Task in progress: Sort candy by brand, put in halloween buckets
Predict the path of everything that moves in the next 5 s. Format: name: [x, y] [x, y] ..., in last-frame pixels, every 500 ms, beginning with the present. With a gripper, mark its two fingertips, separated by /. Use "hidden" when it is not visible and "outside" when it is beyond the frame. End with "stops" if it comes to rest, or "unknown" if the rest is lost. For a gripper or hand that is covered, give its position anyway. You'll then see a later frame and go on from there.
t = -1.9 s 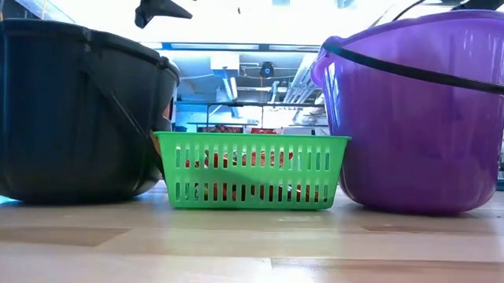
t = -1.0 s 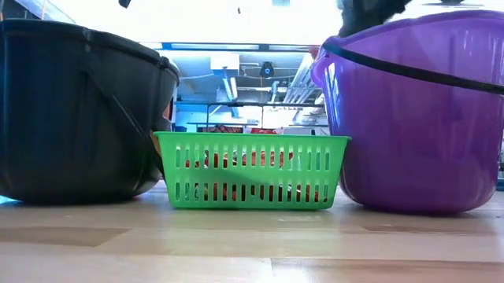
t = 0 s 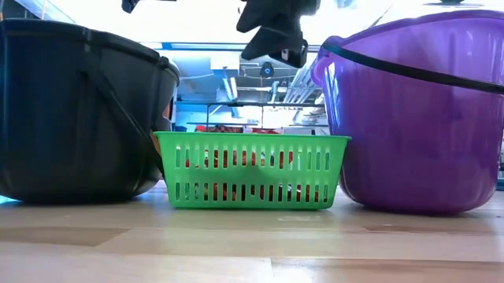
left gripper: [177, 0]/[179, 0] [160, 45]/[164, 39] [143, 90]/[150, 79] [130, 130]/[138, 114] [130, 134]/[138, 118] [130, 134]/[138, 118] [137, 147]/[150, 135] [144, 161]/[162, 153] [150, 173]/[170, 168] [156, 173]/[163, 170] [186, 99]/[190, 95]
right gripper: [237, 29]/[241, 57] [276, 48]/[283, 71] [315, 67]/[325, 86] [346, 83]/[358, 98] [345, 83]/[357, 98] [345, 83]/[357, 98] [336, 77]/[349, 93] [328, 71]/[341, 89] [321, 67]/[334, 85] [319, 66]/[333, 84] [315, 64]/[331, 82]

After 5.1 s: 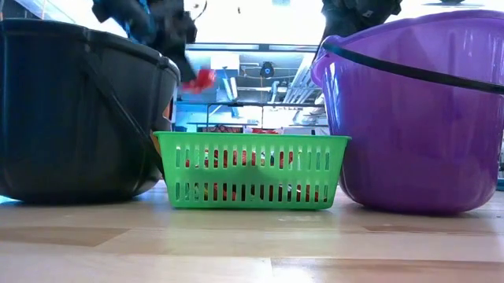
red candy packet: [198, 81] [225, 28] [229, 137] stops
red candy packet: hidden hidden hidden hidden hidden hidden hidden hidden [266, 12] [253, 79] [263, 100]
left gripper: [194, 81]/[197, 76] [214, 45]/[218, 36] [232, 53]/[222, 36] [207, 5]/[206, 0] [196, 5]/[197, 0] [199, 12]/[202, 0] [198, 12]/[201, 1] [197, 15]/[201, 3] [196, 17]/[200, 6] [197, 16]/[200, 5] [180, 67]/[189, 58]
right gripper: [314, 64]/[330, 82] [309, 63]/[326, 80] [307, 57]/[324, 75] [354, 118]/[370, 134] [402, 153]/[421, 162] [406, 169]/[417, 173] [397, 154]/[402, 158] [336, 78]/[339, 84] [274, 2]/[276, 10] [255, 33]/[259, 53] [296, 64]/[305, 80]

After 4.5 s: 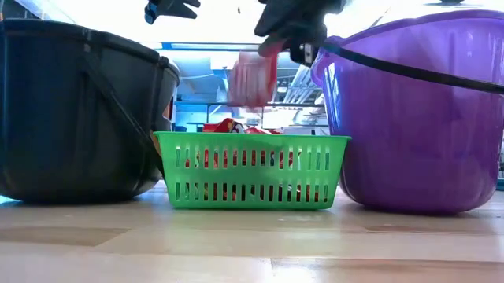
red candy packet: [253, 79] [263, 100] [273, 121] [283, 141] stops
red candy packet: hidden hidden hidden hidden hidden hidden hidden [211, 70] [227, 50] [222, 78] [217, 105]
left gripper: [197, 16]/[200, 5] [180, 67]/[189, 58] [163, 118]/[178, 110] [146, 169]/[167, 163] [151, 172]/[165, 168] [156, 170]/[164, 167] [172, 136]/[177, 132] [208, 68]/[212, 62] [219, 45]/[223, 36] [216, 36]/[221, 24] [214, 26]/[219, 11]
right gripper: [255, 33]/[259, 53] [296, 64]/[305, 80] [337, 95]/[350, 107] [378, 126]/[395, 134] [378, 126]/[395, 134] [378, 126]/[395, 134] [378, 126]/[395, 134] [378, 125]/[395, 133] [378, 126]/[395, 134] [385, 140]/[402, 147] [392, 154]/[409, 160]

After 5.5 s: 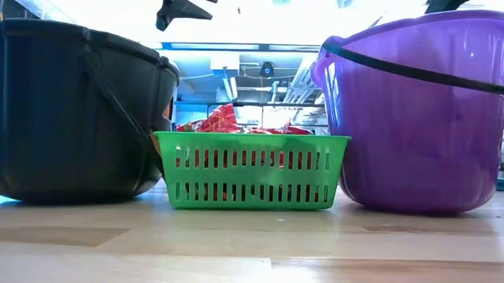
red candy packet: hidden hidden hidden [280, 28] [284, 61] [287, 95] [290, 123] stops
left gripper: [213, 18]/[217, 2] [208, 10]/[211, 0] outside outside outside outside outside [159, 92]/[170, 78] [184, 148]/[203, 140] [190, 161]/[203, 156] [217, 123]/[222, 120]
right gripper: [398, 168]/[412, 173] [402, 171]/[407, 174] [366, 122]/[371, 126] [289, 0]/[291, 5] [273, 16]/[276, 27] [257, 31]/[261, 49] [232, 31]/[237, 54] [275, 74]/[283, 80] [335, 78]/[346, 94] [336, 73]/[346, 91] [326, 35]/[331, 55]

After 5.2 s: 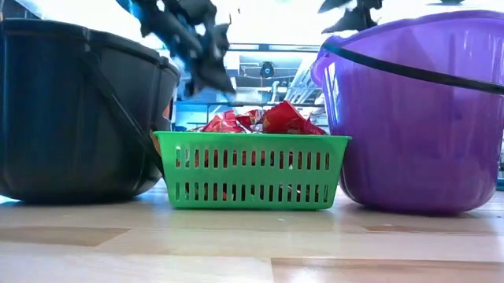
left gripper: [232, 94]/[235, 91] [175, 0]/[177, 0] [110, 63]/[117, 60] outside [159, 3]/[161, 0] [161, 4]/[162, 0] outside outside outside outside outside
right gripper: [318, 12]/[321, 32] [308, 8]/[315, 27] [303, 13]/[307, 34] [327, 101]/[346, 111] [332, 160]/[351, 164] [330, 174]/[339, 175] [334, 154]/[339, 157] [255, 54]/[258, 58] [190, 25]/[199, 38] [135, 18]/[151, 44] [205, 41]/[219, 65]

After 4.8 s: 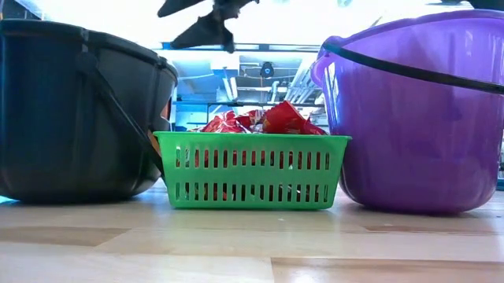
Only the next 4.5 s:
left gripper: outside [105, 83]/[129, 71] [93, 145]/[119, 136] [91, 170]/[103, 165] [101, 152]/[108, 148] [128, 60]/[131, 56] [136, 4]/[138, 1] [126, 3]/[127, 0] [106, 18]/[108, 0] [106, 101]/[125, 88]
right gripper: [157, 15]/[170, 46] [265, 74]/[279, 90] [288, 89]/[299, 109] [291, 91]/[302, 112] [290, 91]/[301, 111] [289, 90]/[300, 111] [287, 89]/[298, 110] [286, 87]/[296, 109] [267, 54]/[279, 78] [333, 117]/[350, 130]

